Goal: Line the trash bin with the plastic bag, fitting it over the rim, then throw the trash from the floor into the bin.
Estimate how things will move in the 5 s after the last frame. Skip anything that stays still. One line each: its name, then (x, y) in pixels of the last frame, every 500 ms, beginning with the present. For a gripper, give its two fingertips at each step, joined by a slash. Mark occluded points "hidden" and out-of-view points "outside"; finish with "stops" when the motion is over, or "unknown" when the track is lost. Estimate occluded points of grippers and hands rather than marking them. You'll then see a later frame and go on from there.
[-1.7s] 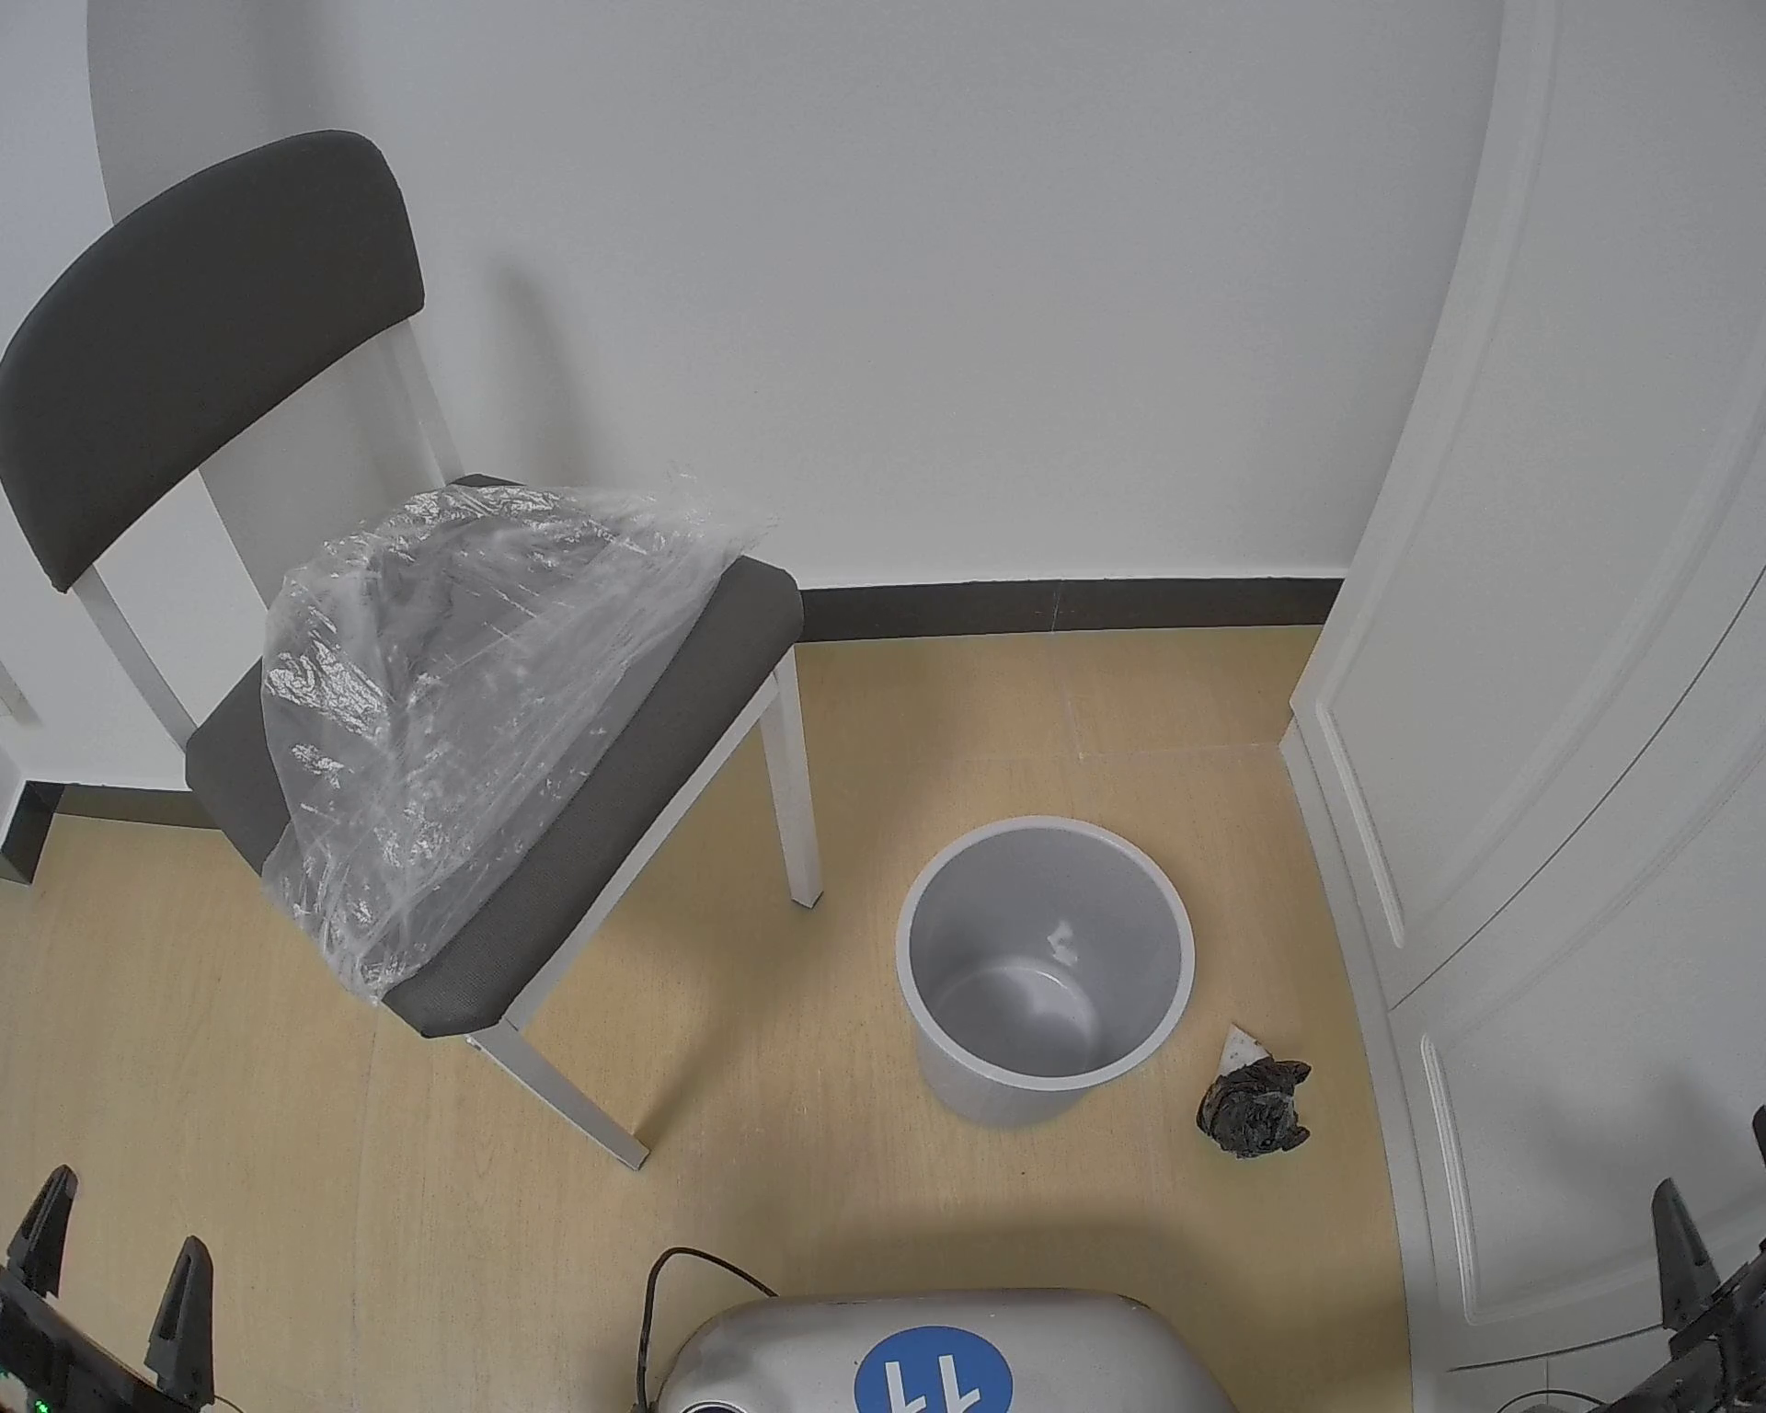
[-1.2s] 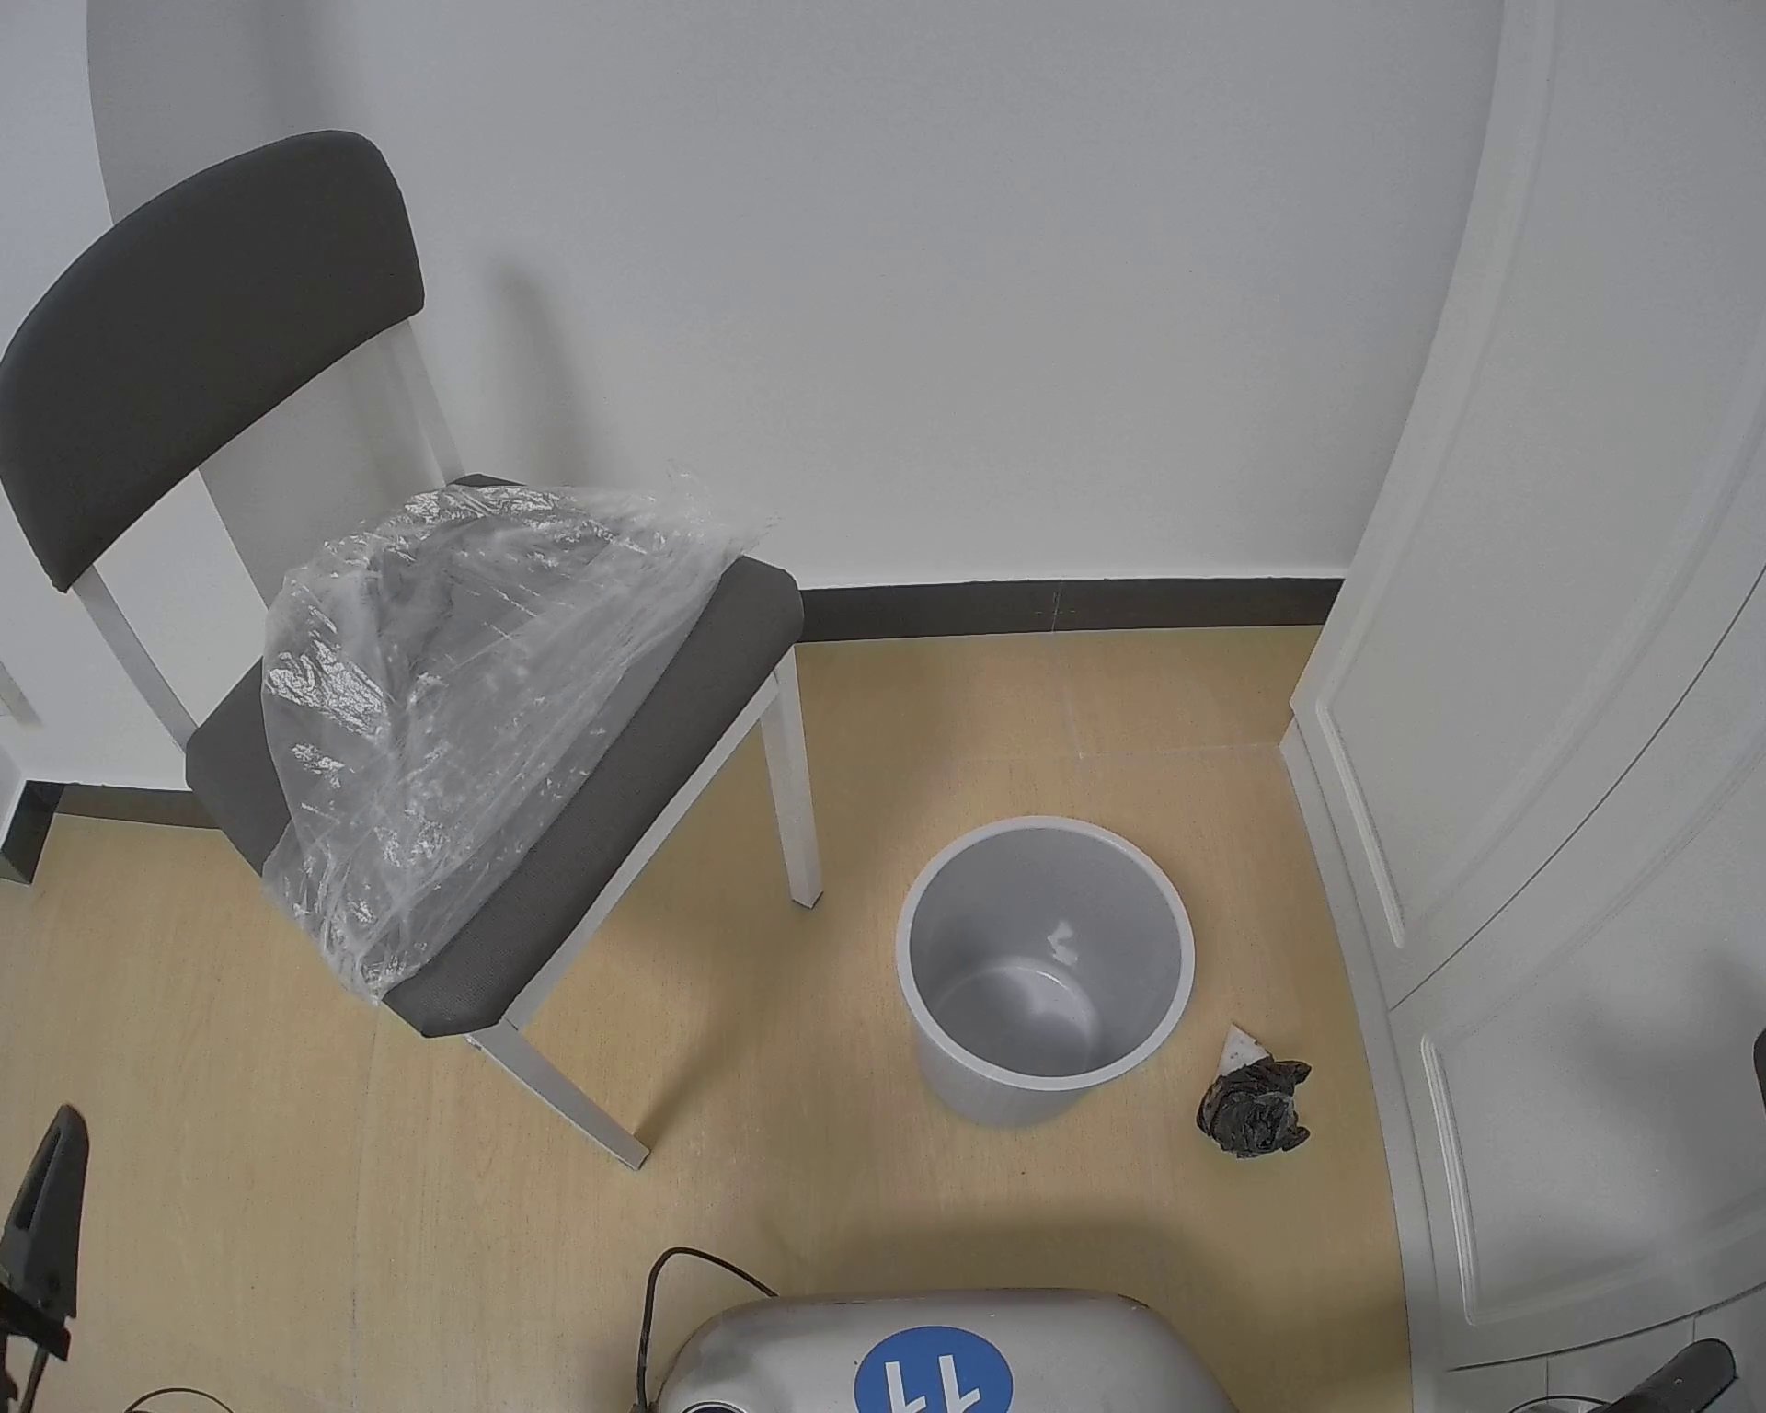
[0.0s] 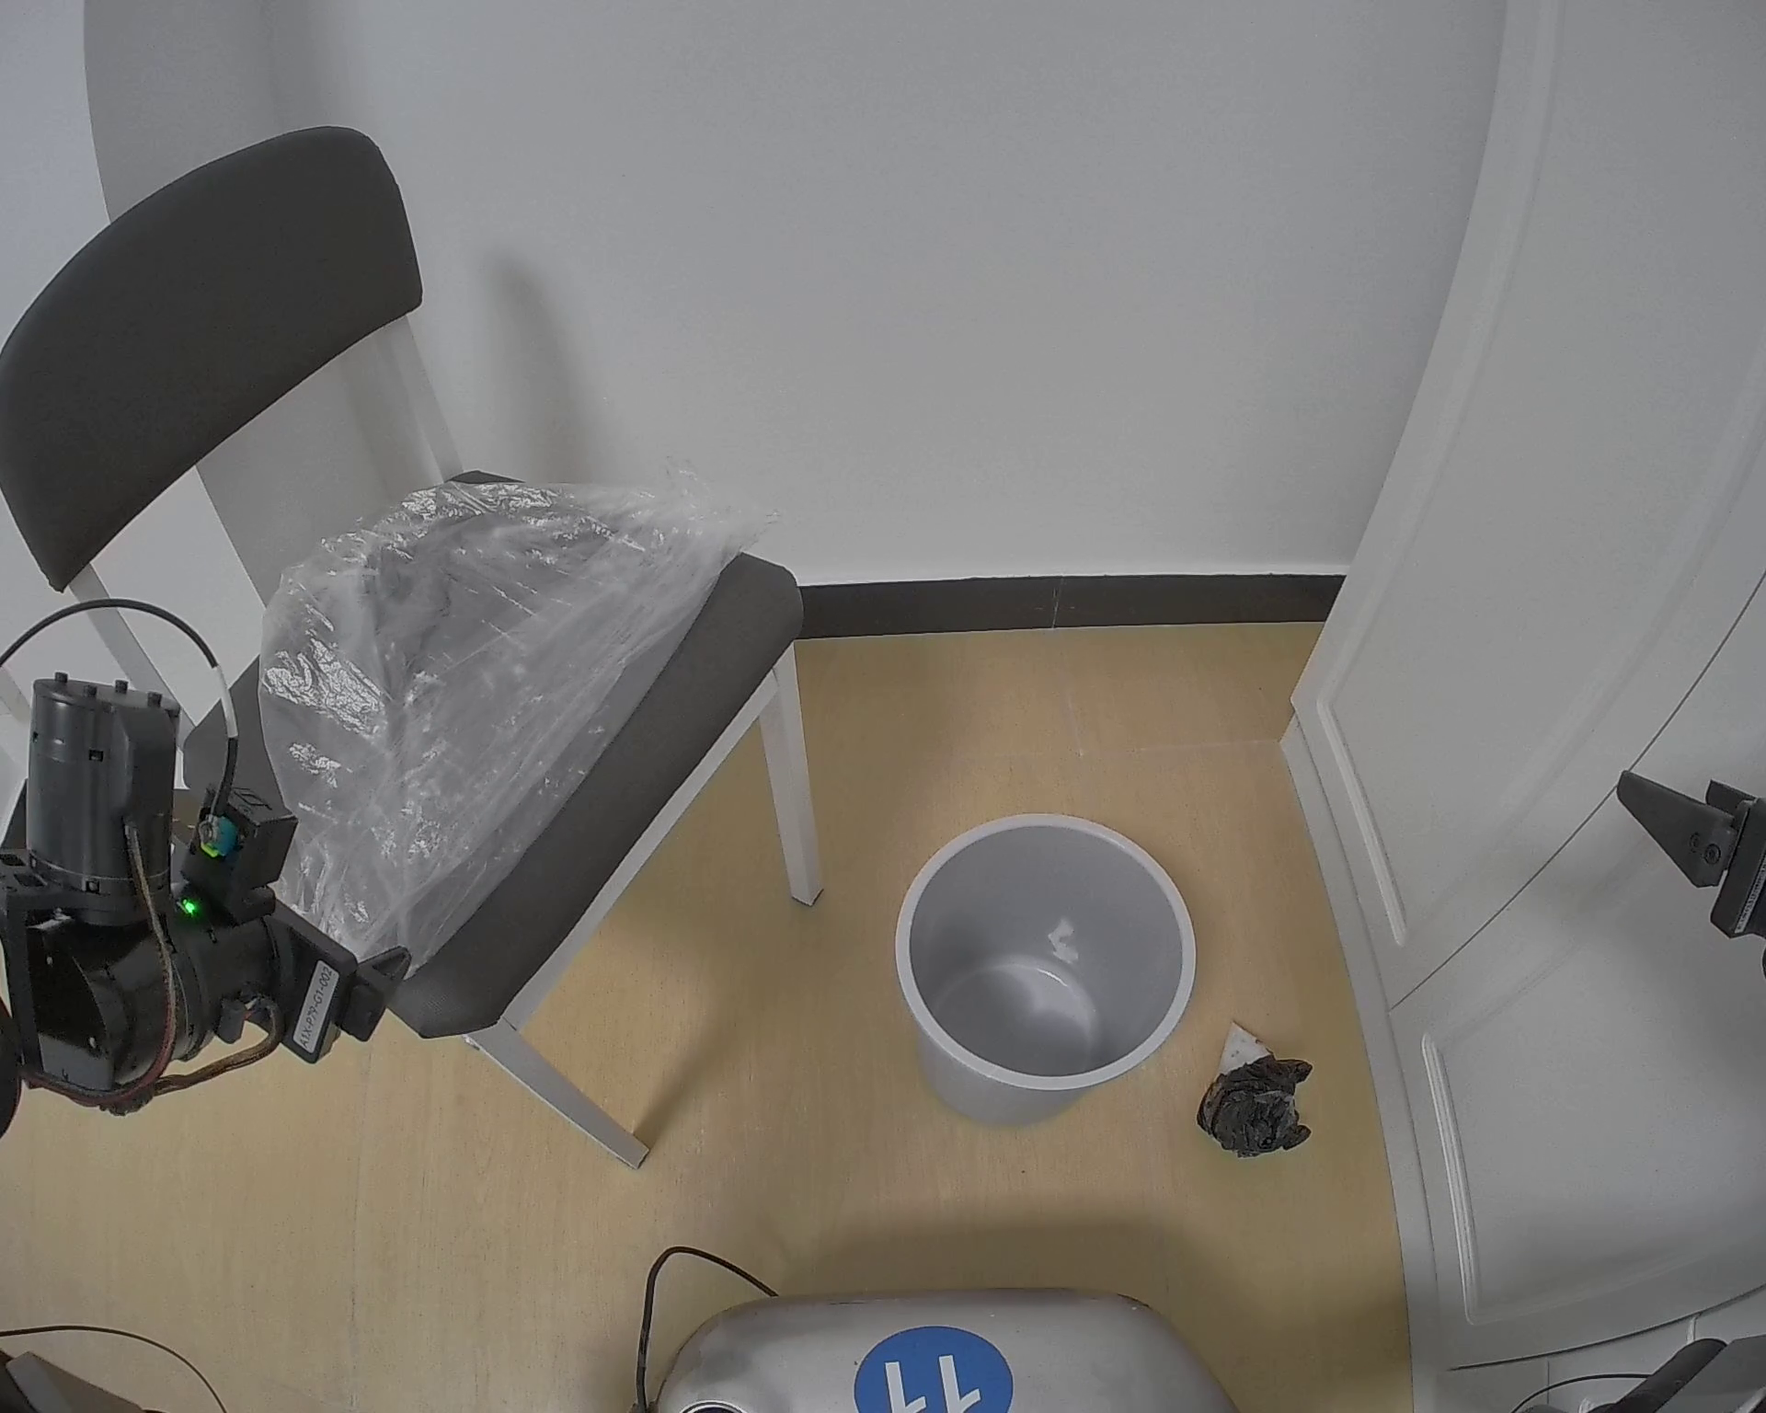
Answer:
clear plastic bag: (472, 698) (472, 698) (472, 693) (472, 681) (467, 681) (466, 679) (464, 673) (471, 677) (495, 698) (521, 706) (552, 714)
robot's left gripper: (257, 855)/(400, 958) (262, 873)/(400, 974) (264, 853)/(398, 947) (264, 848)/(396, 937) (253, 797)/(387, 880) (265, 818)/(397, 903) (315, 854)/(352, 877) (328, 829)/(336, 833) (341, 742)/(350, 747) (421, 737)/(430, 741) (485, 699)/(494, 702)
robot's right gripper: (1626, 783)/(1710, 792) (1624, 790)/(1708, 798) (1623, 792)/(1707, 800) (1624, 792)/(1708, 800) (1626, 791)/(1710, 799) (1627, 791)/(1711, 799) (1629, 789)/(1712, 798) (1627, 774)/(1709, 786) (1609, 737)/(1686, 757) (1594, 741)/(1671, 761) (1448, 754)/(1552, 778)

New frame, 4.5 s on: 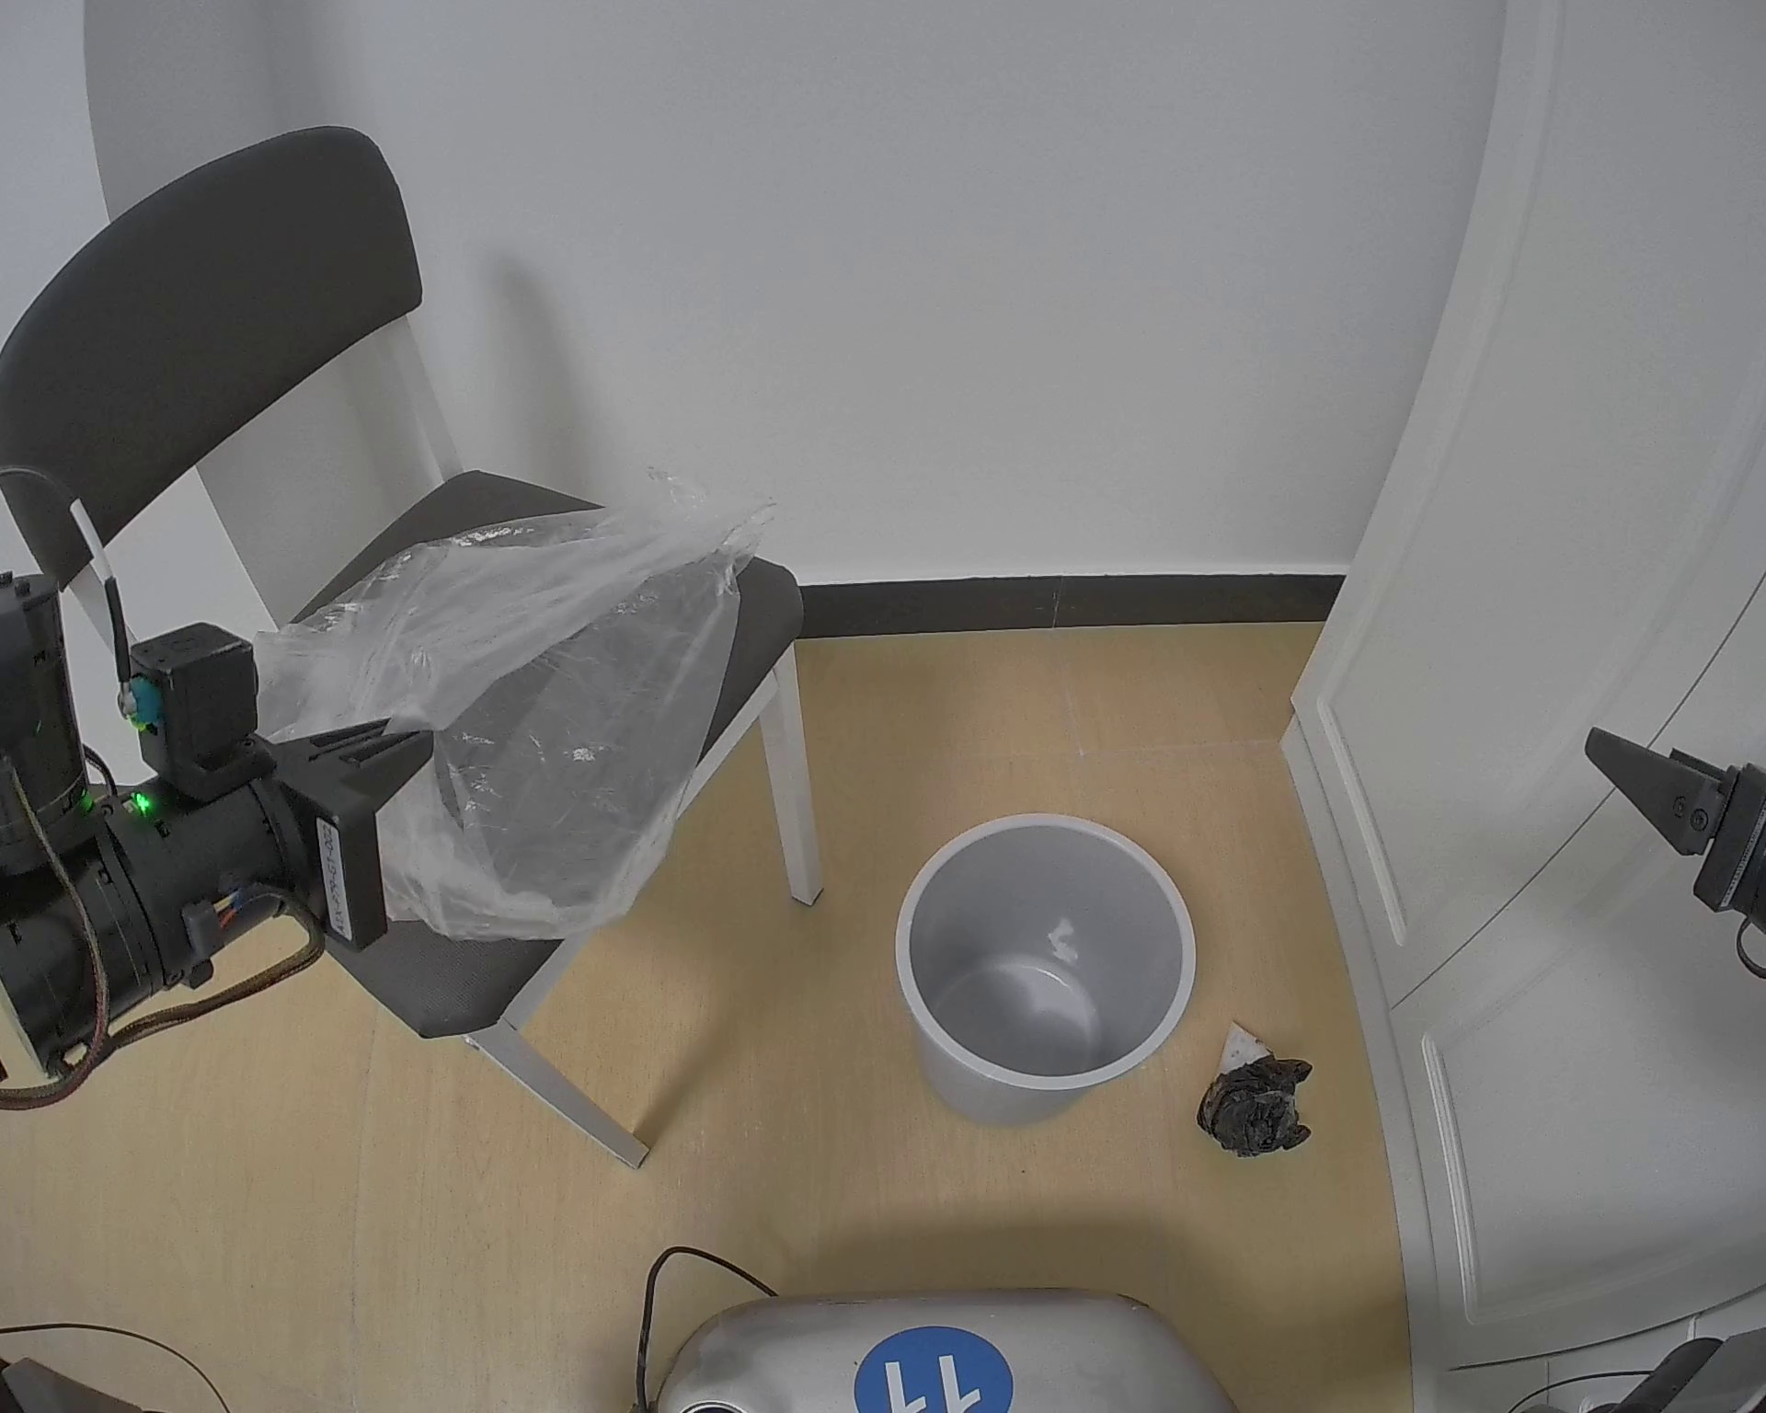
clear plastic bag: (521, 706) (552, 714) (579, 735) (648, 795) (685, 854) (680, 907) (699, 933) (714, 918) (710, 891) (712, 891) (829, 923)
robot's left gripper: (421, 737)/(430, 741) (485, 699)/(494, 702) (524, 715)/(533, 719) (533, 735)/(542, 741) (529, 746)/(537, 753) (507, 624)/(515, 628) (540, 604)/(548, 609) (544, 588)/(552, 592) (517, 554)/(525, 557) stops
robot's right gripper: (1594, 741)/(1671, 761) (1448, 754)/(1552, 778) (1325, 865)/(1448, 867) (1288, 885)/(1414, 890) (1252, 906)/(1380, 906) (1192, 1026)/(1328, 997) (1145, 1192)/(1277, 1121) (1072, 1162)/(1207, 1109) (1045, 1156)/(1180, 1119) (1059, 1098)/(1152, 1083) (1140, 1042)/(1147, 1042)

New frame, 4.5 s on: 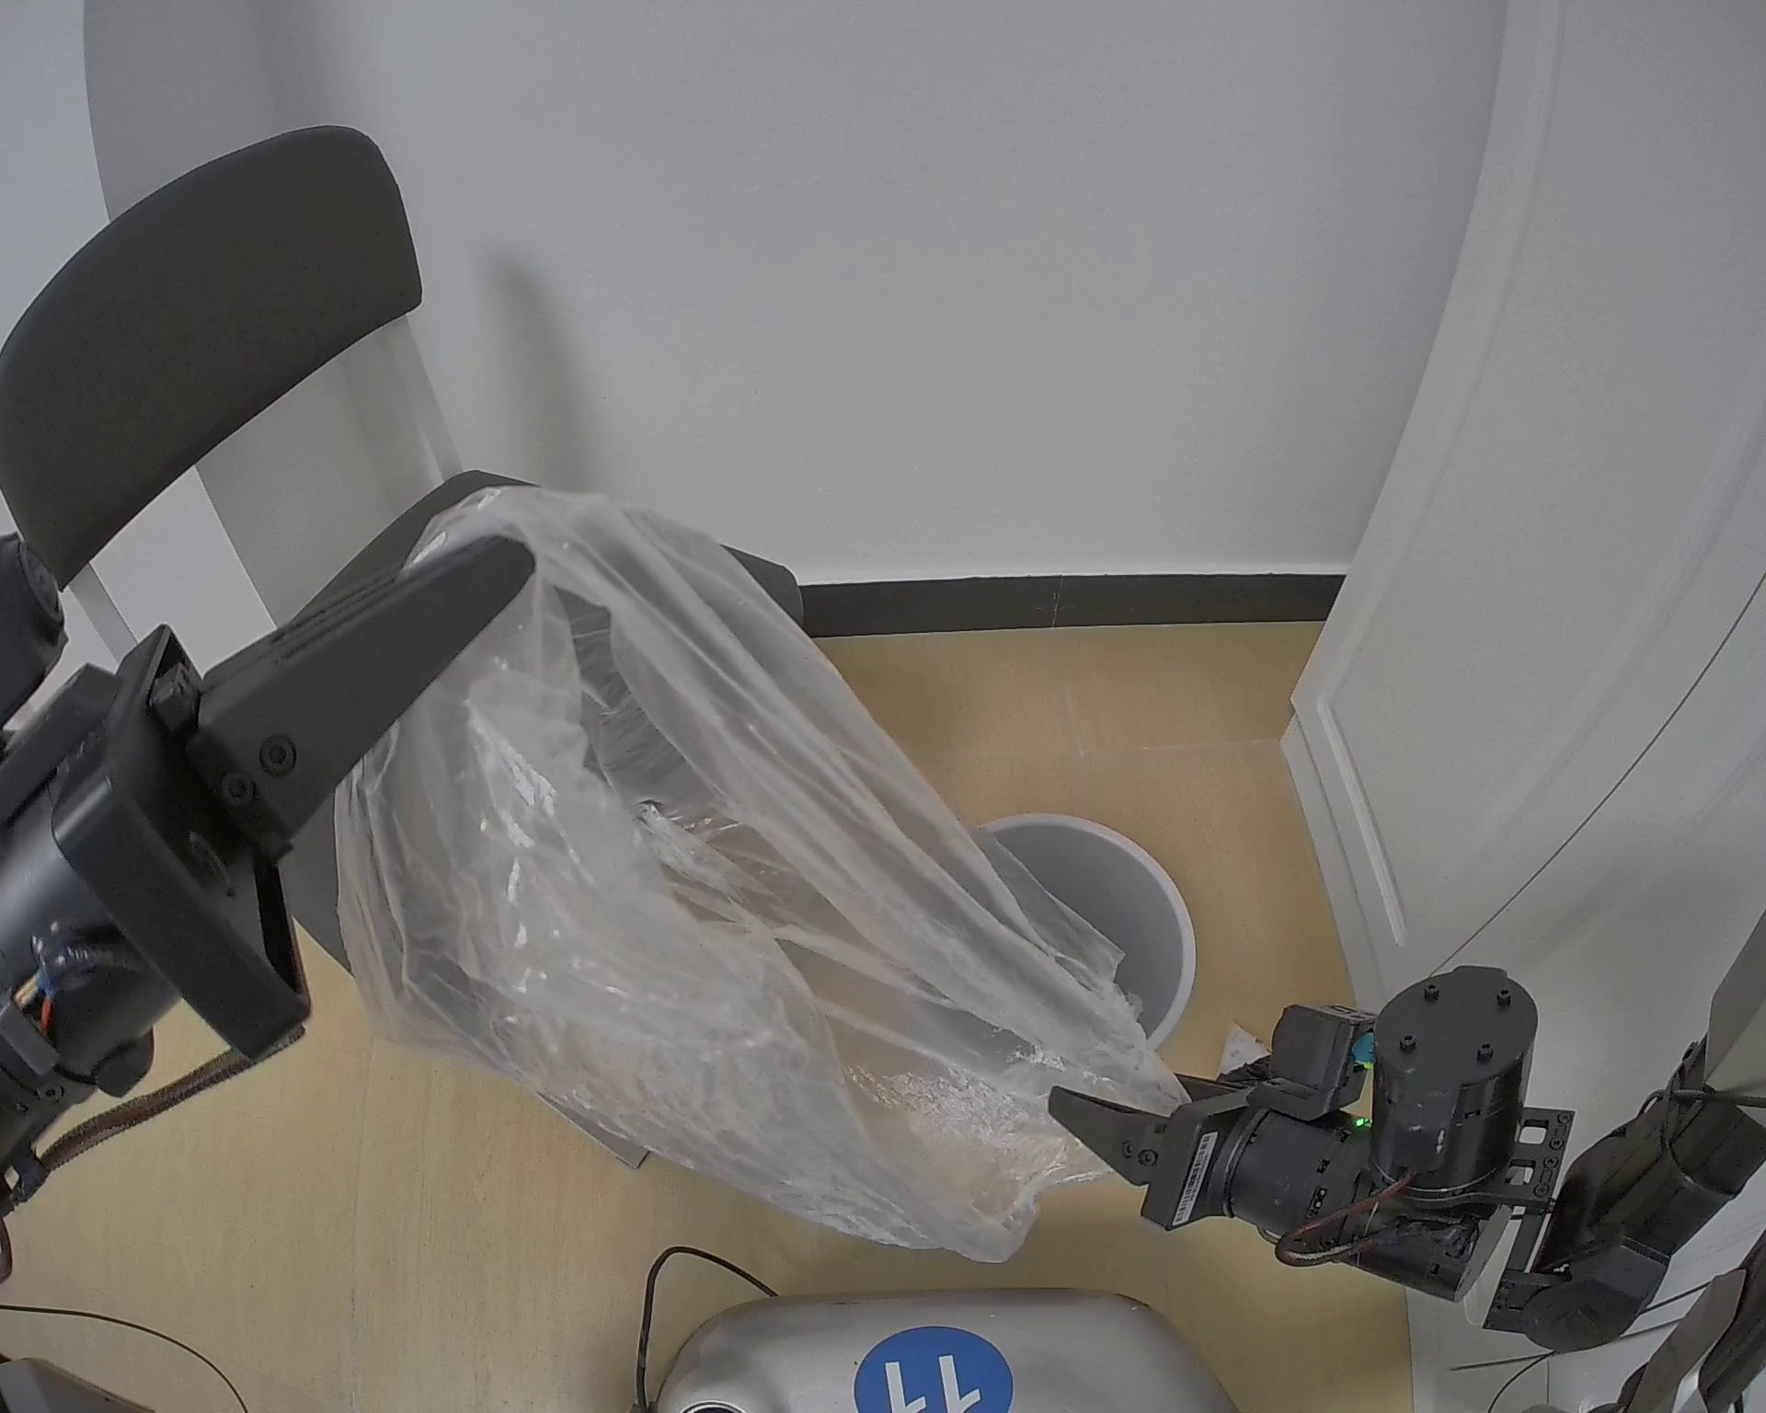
clear plastic bag: (712, 891) (829, 923) (945, 955) (1038, 941) (1022, 964) (1050, 979) (1067, 987) (1064, 980) (1061, 974) (1068, 958) (1071, 958)
robot's left gripper: (515, 554)/(523, 557) (518, 561)/(526, 564) (601, 740)/(611, 745) (661, 901)/(670, 906) (692, 921)/(701, 926) (843, 854)/(853, 857) (974, 854)/(983, 858) (1041, 841)/(1049, 843) (1060, 857)/(1068, 859) (1049, 815)/(1056, 815) (948, 819)/(955, 819)
robot's right gripper: (1059, 1098)/(1152, 1083) (1140, 1042)/(1147, 1042) (1261, 969)/(1267, 969) (1349, 783)/(1355, 786) (1332, 803)/(1338, 806) (1270, 845)/(1277, 845) (1177, 851)/(1184, 851) (1167, 875)/(1173, 876) (1155, 886)/(1161, 887) (1180, 877)/(1185, 878) (1251, 901)/(1256, 901)

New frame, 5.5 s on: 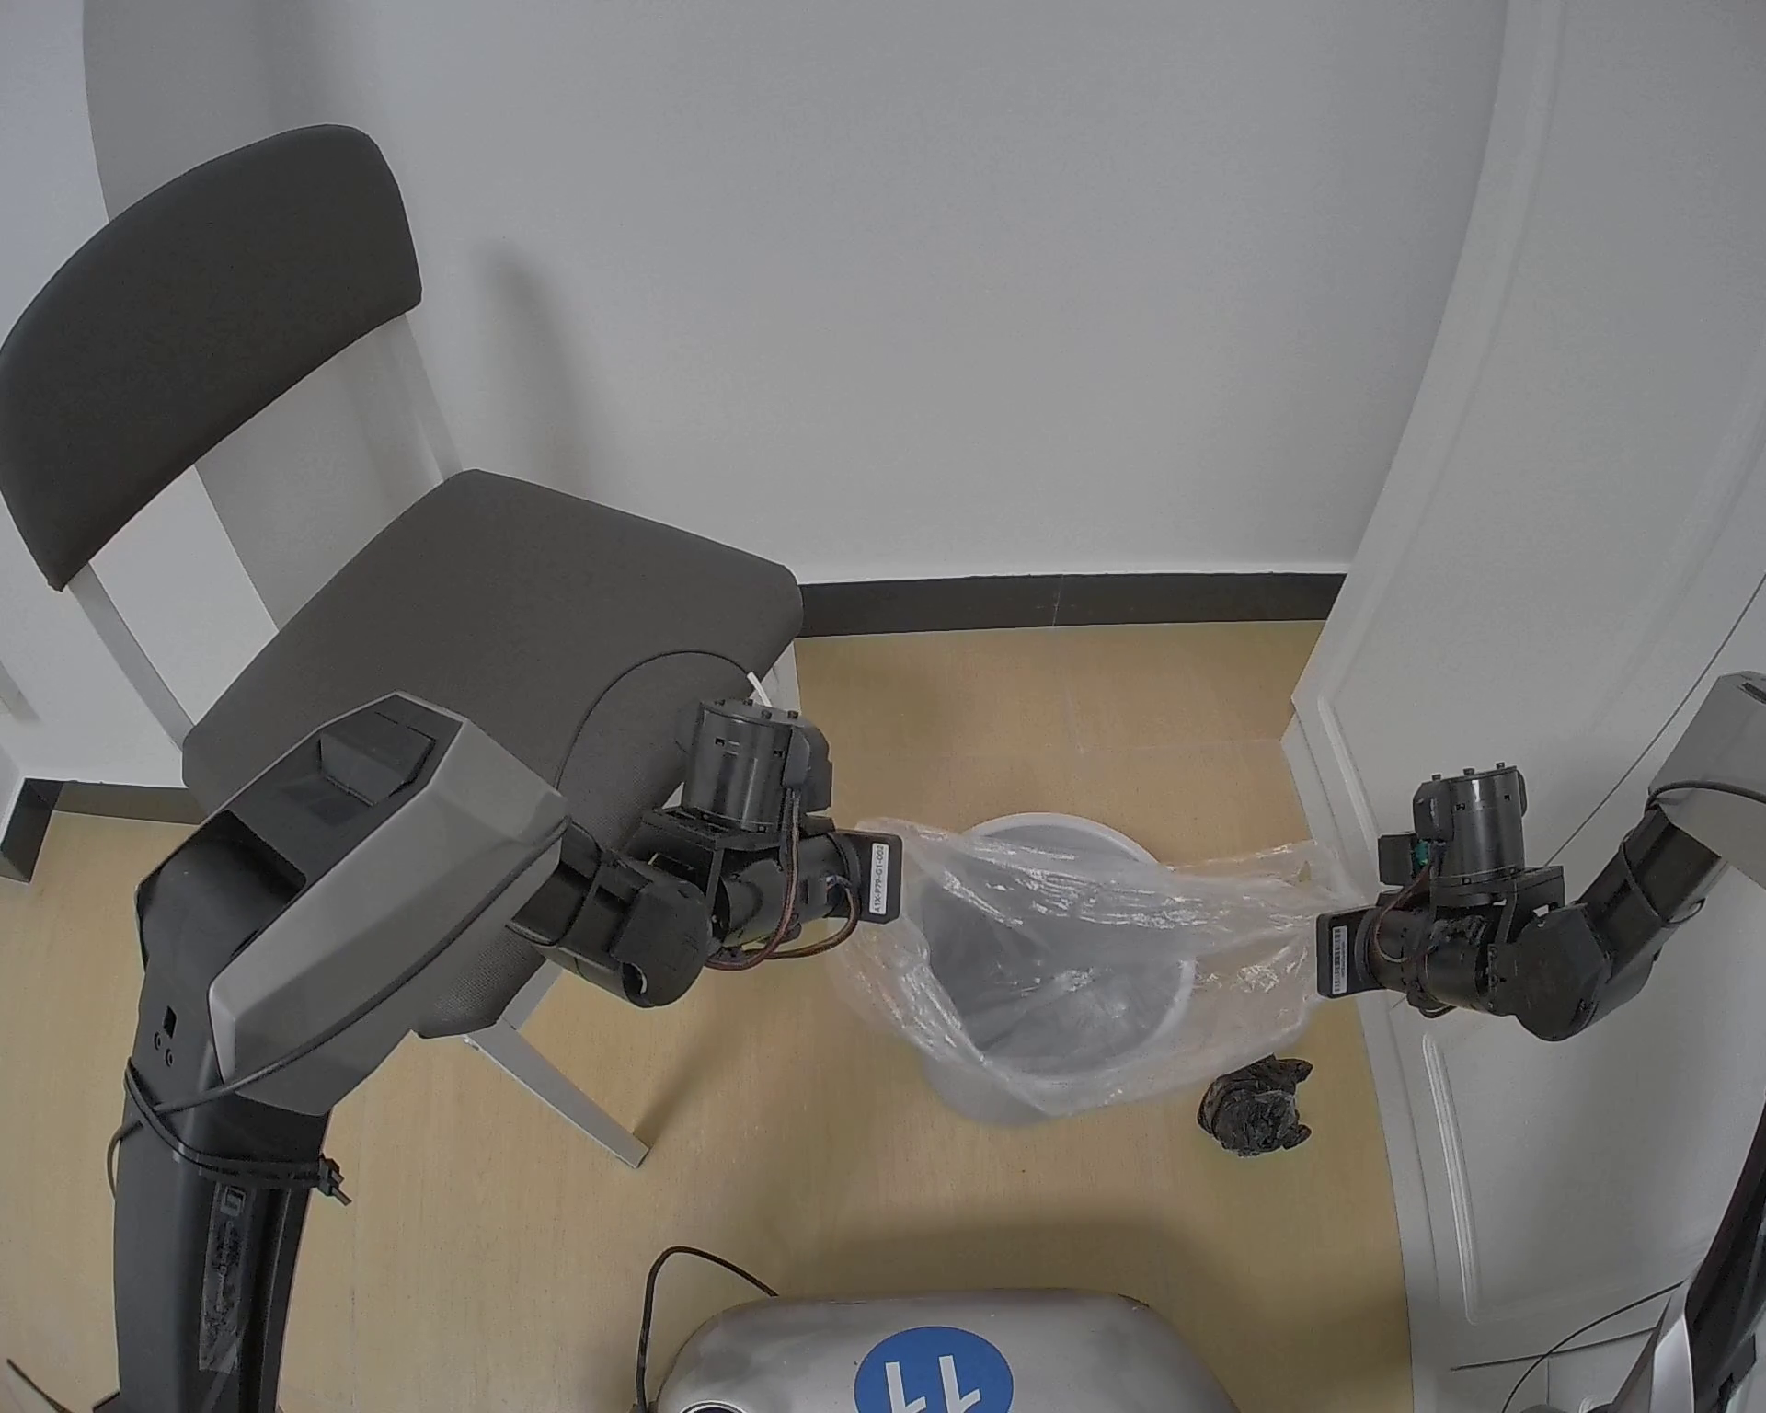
clear plastic bag: (1076, 969) (1076, 982) (1076, 996) (1076, 1010) (1061, 990) (1046, 970) (1043, 997) (1039, 991) (1038, 941) (1043, 963) (1044, 988)
robot's left gripper: (874, 856)/(881, 857) (845, 903)/(852, 905) (817, 901)/(824, 903) (807, 933)/(813, 936) (823, 930)/(830, 933) (826, 817)/(833, 818) (797, 909)/(803, 911) (818, 862)/(825, 864) (820, 809)/(827, 810) (810, 848)/(817, 849) (840, 896)/(847, 897)
robot's right gripper: (1331, 934)/(1337, 933) (1346, 966)/(1351, 963) (1353, 989)/(1359, 986) (1358, 1004)/(1363, 1001) (1309, 1031)/(1315, 1029) (1246, 949)/(1252, 949) (1273, 1001)/(1279, 999) (1253, 986)/(1259, 984) (1265, 968)/(1271, 966) (1291, 1004)/(1297, 1001) (1272, 1044)/(1278, 1042)

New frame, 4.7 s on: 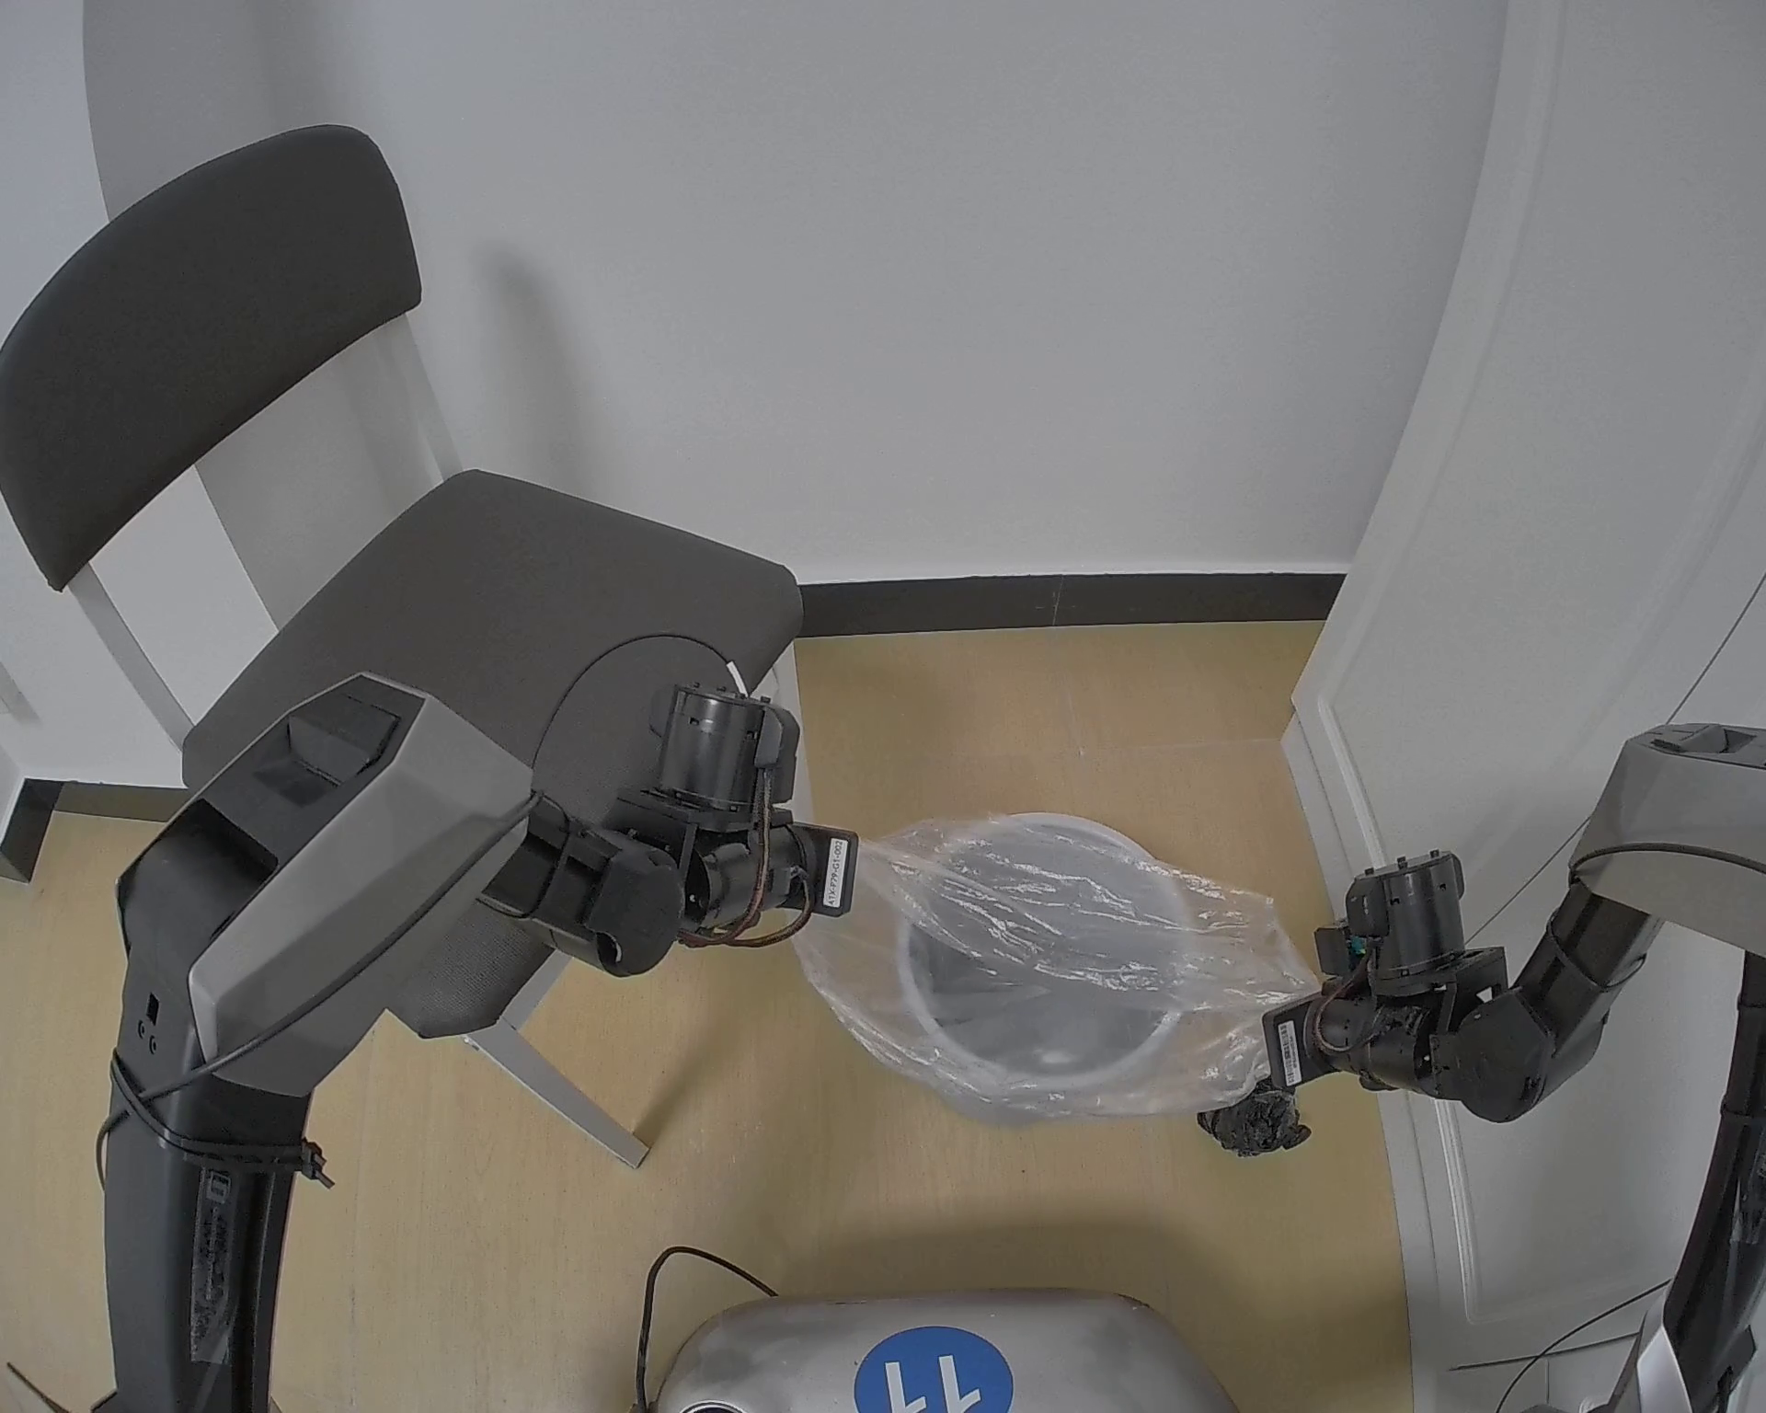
clear plastic bag: (1046, 971) (1043, 999) (1041, 976) (1040, 982) (1038, 985) (1035, 983) (1035, 996) (1035, 1003) stops
robot's left gripper: (816, 852)/(823, 853) (847, 899)/(853, 901) (824, 836)/(830, 837) (789, 851)/(796, 853) (803, 885)/(810, 887) (824, 854)/(831, 855) (846, 869)/(852, 870) (843, 869)/(849, 870) (840, 872)/(847, 873) (771, 886)/(887, 916) (732, 894)/(844, 949)
robot's right gripper: (1288, 1014)/(1294, 1012) (1266, 1038)/(1271, 1036) (1256, 1011)/(1262, 1009) (1305, 1011)/(1311, 1008) (1286, 1043)/(1292, 1040) (1252, 1045)/(1257, 1042) (1250, 1053)/(1255, 1050) (1194, 1078)/(1294, 1030) (1243, 1079)/(1323, 1025) (1200, 984)/(1306, 942) (1085, 996)/(1188, 910)

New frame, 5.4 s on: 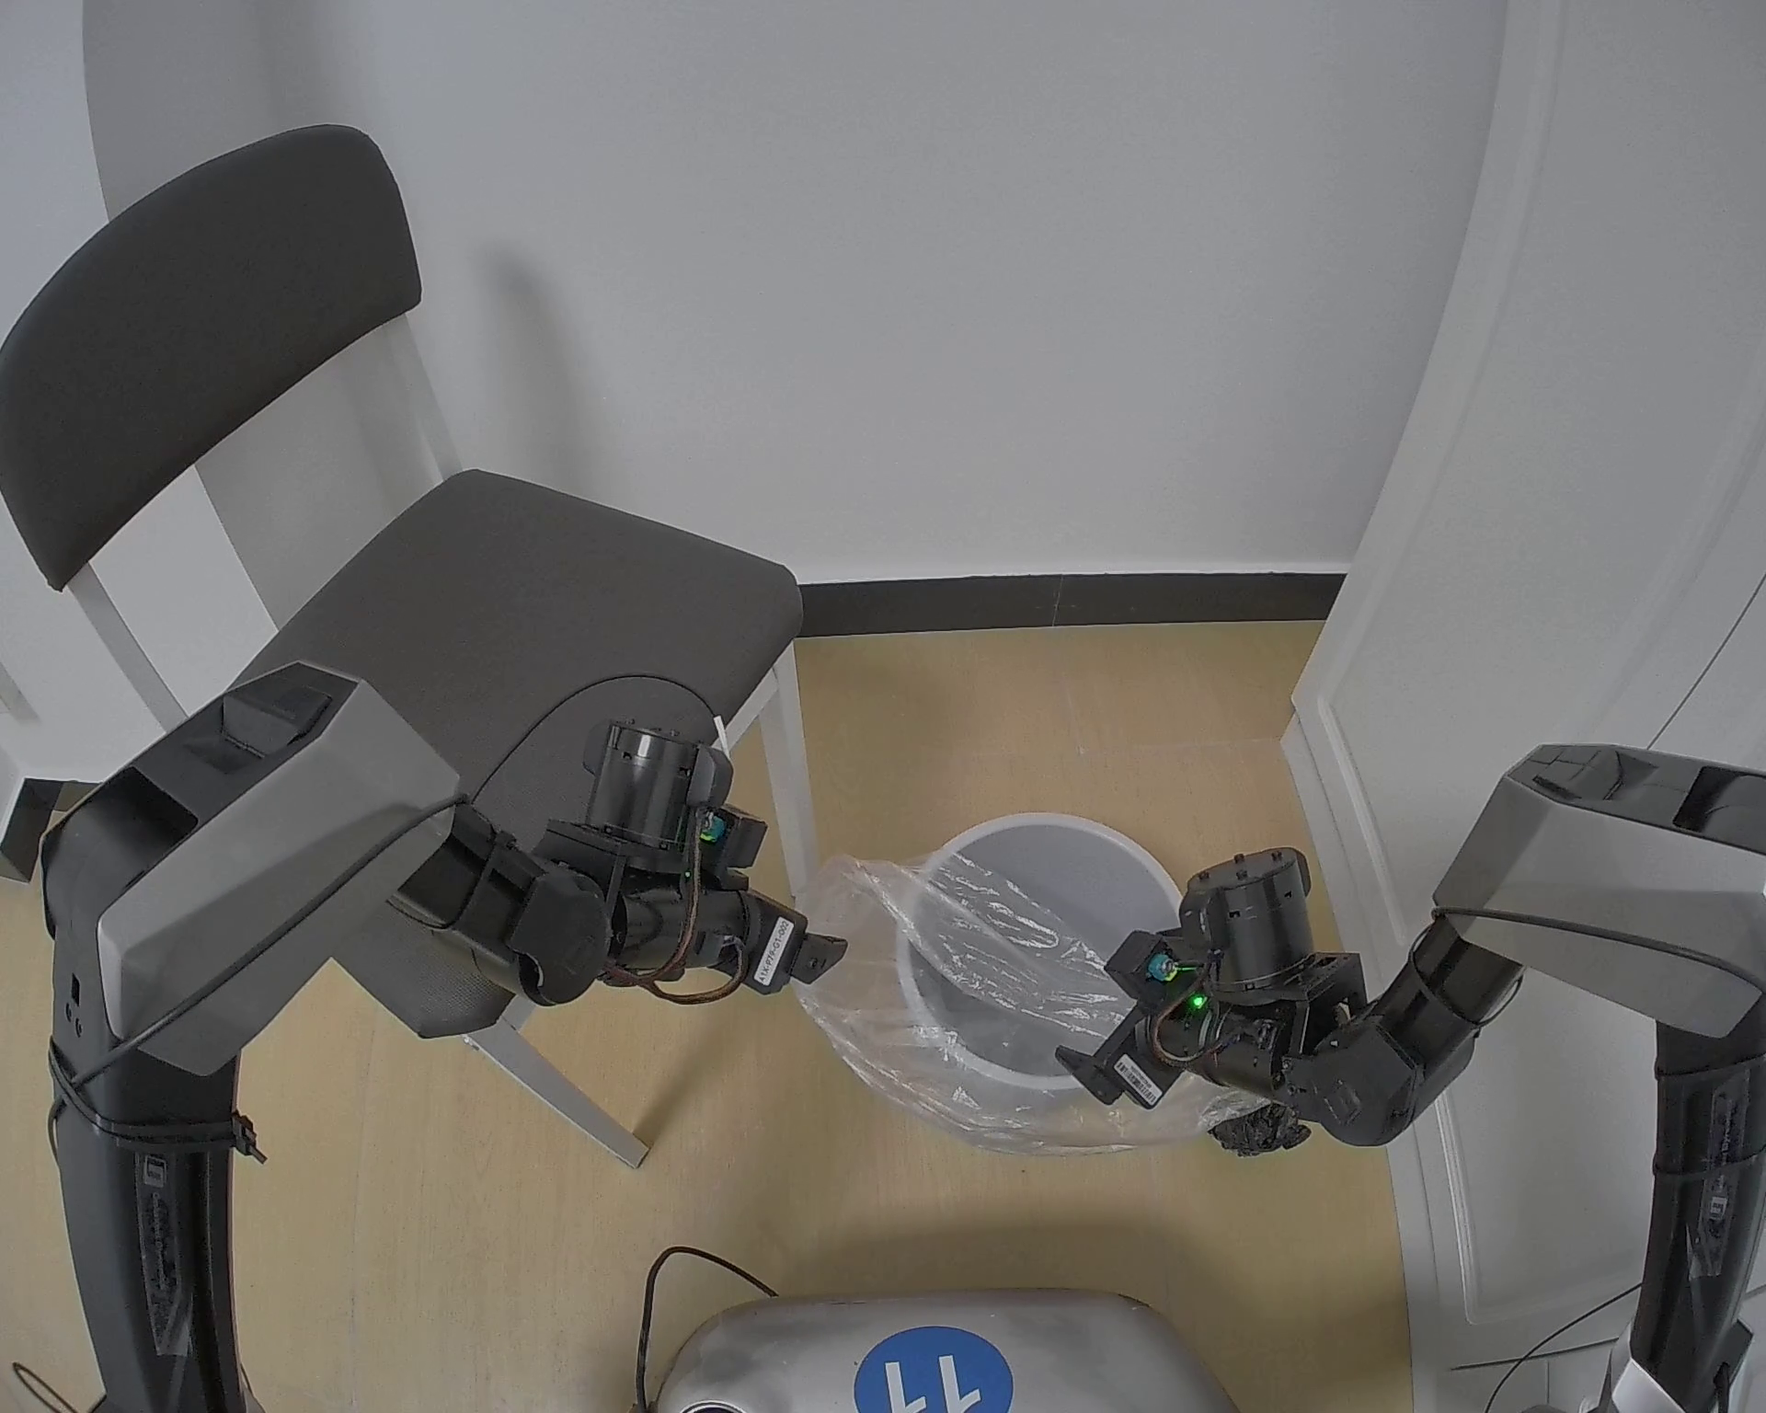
clear plastic bag: (1024, 1013) (1024, 1005) (1035, 969) (1046, 933) (1044, 936) (1042, 938) (1040, 941) (1043, 943) (1032, 973) stops
robot's left gripper: (725, 892)/(837, 950) (727, 886)/(838, 944) (731, 870)/(844, 926) (744, 848)/(858, 898) (762, 838)/(881, 875) (763, 847)/(883, 872) (764, 826)/(883, 841) (774, 817)/(891, 822) (765, 867)/(878, 874) (759, 870)/(873, 876) (732, 874)/(849, 896)
robot's right gripper: (1067, 1051)/(1153, 946) (1112, 975)/(1119, 968) (1157, 815)/(1163, 811) (1147, 792)/(1180, 778) (1131, 825)/(1237, 788) (1170, 841)/(1280, 842) (1177, 843)/(1280, 854) (1187, 815)/(1285, 833) (1172, 850)/(1267, 869) (1180, 852)/(1276, 870) (1206, 884)/(1309, 891)

